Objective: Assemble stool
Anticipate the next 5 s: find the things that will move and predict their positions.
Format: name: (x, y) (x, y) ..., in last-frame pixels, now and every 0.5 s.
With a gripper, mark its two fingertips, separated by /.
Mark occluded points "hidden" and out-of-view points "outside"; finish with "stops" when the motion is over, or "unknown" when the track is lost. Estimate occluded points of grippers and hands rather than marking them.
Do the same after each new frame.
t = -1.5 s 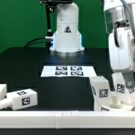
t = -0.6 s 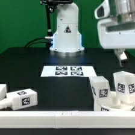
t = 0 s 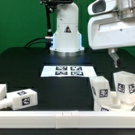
white stool leg: (125, 89) (125, 89) (125, 89) (125, 89) (126, 90) (127, 90) (129, 92) (130, 94) (131, 97) (127, 92) (127, 92)
white stool leg: (101, 92) (101, 92) (101, 92) (101, 92) (101, 91) (102, 91) (102, 90) (104, 91) (105, 91) (101, 92) (101, 92)
gripper: (122, 66)/outside (124, 69)/outside (122, 79)/outside (118, 85)/outside (122, 84)/(133, 82) (122, 85)/outside (123, 84)/outside (131, 84)/outside outside outside outside

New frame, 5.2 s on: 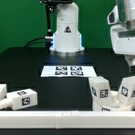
white stool leg: (127, 92) (127, 92) (127, 92) (127, 92) (127, 92) (127, 93) (127, 93) (125, 94) (125, 94) (125, 94) (123, 93)
round white stool seat: (114, 104) (114, 104) (114, 104) (114, 104) (114, 104) (113, 104) (113, 105) (117, 105) (117, 105) (116, 104) (115, 105)
gripper: outside (128, 73)/outside (128, 74)/outside (124, 78)/outside (117, 81)/outside (118, 84)/outside (121, 84)/outside (124, 84)/outside (126, 84)/(129, 90) (134, 85)/(131, 90) (130, 77)/(133, 86)

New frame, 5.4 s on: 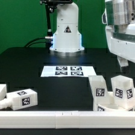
white stool leg: (123, 93) (123, 93) (123, 93) (123, 93) (123, 93) (122, 93) (120, 94) (120, 94) (124, 95) (128, 96) (130, 97)
white stool leg: (99, 91) (99, 91) (99, 91) (99, 91) (99, 91) (97, 91) (97, 89) (98, 87) (100, 88) (100, 89) (105, 87)
gripper: (127, 74)/outside (122, 72)/outside (117, 74)/outside (119, 76)/outside (115, 82)/(133, 78) (111, 88)/(128, 85) (113, 87)/(126, 87) (114, 88)/(129, 90) (118, 86)/(130, 90) (130, 87)/(132, 91) outside/(133, 92)

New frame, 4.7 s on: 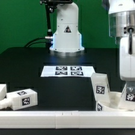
white stool leg: (129, 96) (131, 98) (130, 96) (129, 94) stops
white stool leg: (100, 89) (108, 86) (105, 88) (101, 91) (100, 92) (100, 92) (100, 92) (100, 92) (100, 92) (100, 92) (101, 90)
round white stool seat: (117, 105) (116, 102) (115, 103) (114, 104) stops
gripper: (132, 87)/(132, 91) outside outside outside (134, 72)/outside (129, 73)/outside (128, 71)/outside (131, 78)/outside (124, 78)/outside (130, 81)/outside (127, 92)/outside

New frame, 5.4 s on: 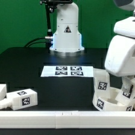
white stool leg: (127, 94) (126, 96) (121, 96) (111, 95) (104, 93) stops
white stool leg: (102, 84) (104, 83) (106, 82) (110, 81) (118, 86) (119, 86) stops
round white stool seat: (114, 101) (115, 101) (116, 101) (117, 102) (117, 104) stops
gripper: (128, 91)/outside (123, 94)/outside (117, 93)/(133, 97) (106, 91)/(119, 97) (100, 87)/(104, 93) (100, 85)/(102, 93) (93, 72)/(99, 80) (84, 72)/(91, 79) (54, 74)/(60, 80) (35, 77)/(40, 82) (20, 85)/(23, 92)

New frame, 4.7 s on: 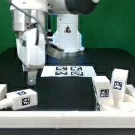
white stool leg: (20, 100) (20, 100) (19, 99) (27, 92) (40, 81) (50, 76) (51, 78) (48, 78) (42, 78) (43, 80) (41, 80)
gripper: (25, 78)/(29, 84) (19, 92)/(24, 100) (27, 98)/(30, 103) (38, 83)/(41, 86) (43, 81)/(49, 83) (48, 76)/(58, 78) (47, 77)/(57, 79) (45, 78)/(55, 79) (46, 78)/(52, 80) (49, 81)/(51, 83) (51, 83)/(47, 84)

